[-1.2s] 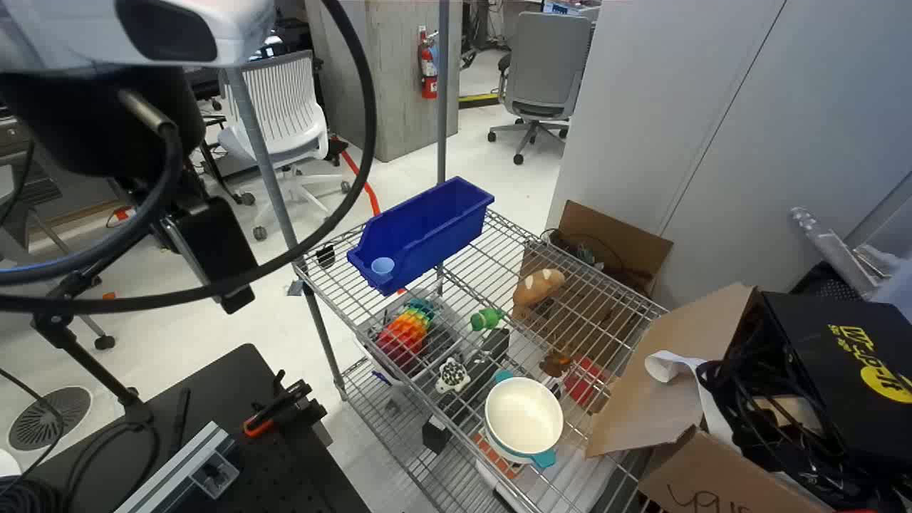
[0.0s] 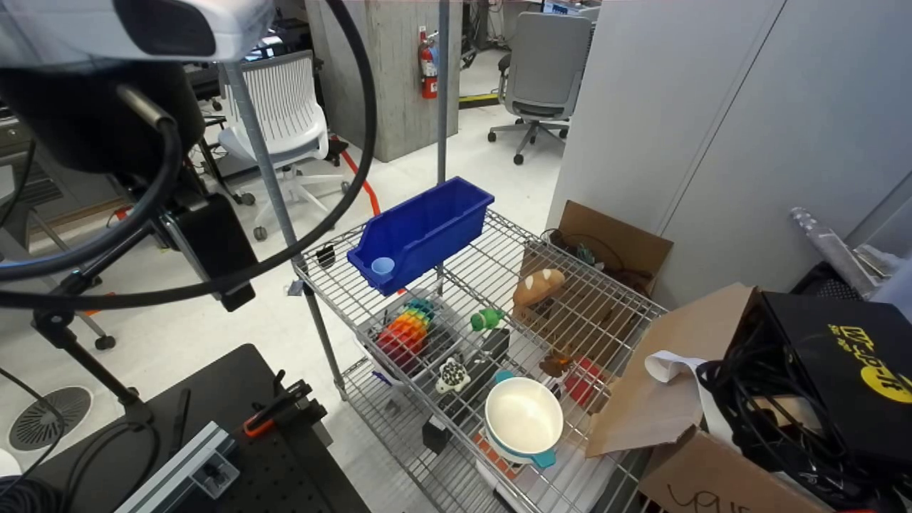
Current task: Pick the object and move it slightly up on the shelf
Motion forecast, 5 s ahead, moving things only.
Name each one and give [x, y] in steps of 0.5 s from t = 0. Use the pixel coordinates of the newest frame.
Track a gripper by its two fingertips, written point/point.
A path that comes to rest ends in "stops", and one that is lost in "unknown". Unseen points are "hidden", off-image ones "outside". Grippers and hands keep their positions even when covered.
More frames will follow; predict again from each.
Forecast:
gripper: [239, 301]/[185, 244] [248, 299]/[203, 242] [356, 272]/[322, 227] [434, 321]/[407, 279] [470, 366]/[445, 329] [478, 386]/[453, 352] [465, 396]/[440, 365] [455, 389]/[445, 377] [448, 358]/[445, 354] [411, 348]/[408, 344] [408, 347]/[404, 343]

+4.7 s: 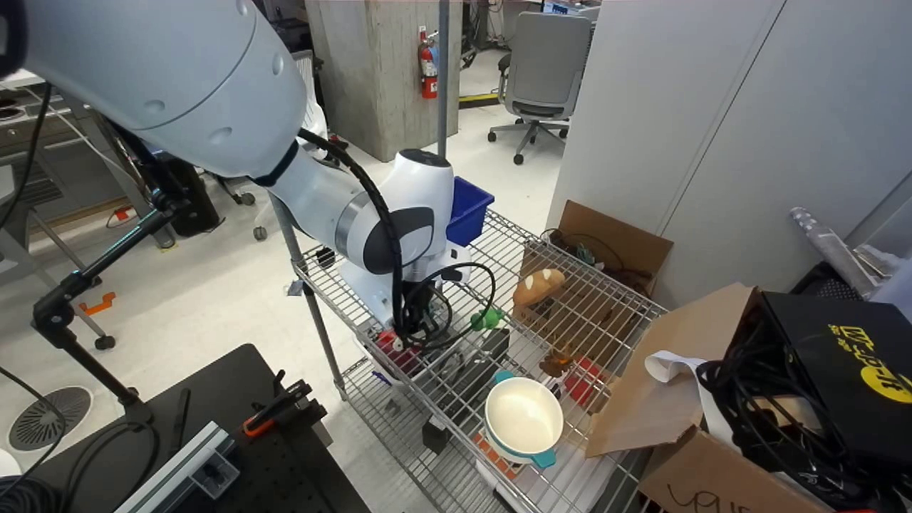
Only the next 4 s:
black-and-white spotted plush toy: hidden hidden hidden [483, 223] [533, 256] [548, 286] [553, 321] [553, 328] [553, 336]
gripper: [408, 344]/[404, 341] [403, 352]/[400, 349] [407, 277]/[404, 272] [485, 223]/[483, 219] [533, 268]/[532, 264] [546, 292]/[545, 288] [549, 325]/[548, 321] [550, 346]/[549, 339] [559, 333]/[556, 308]

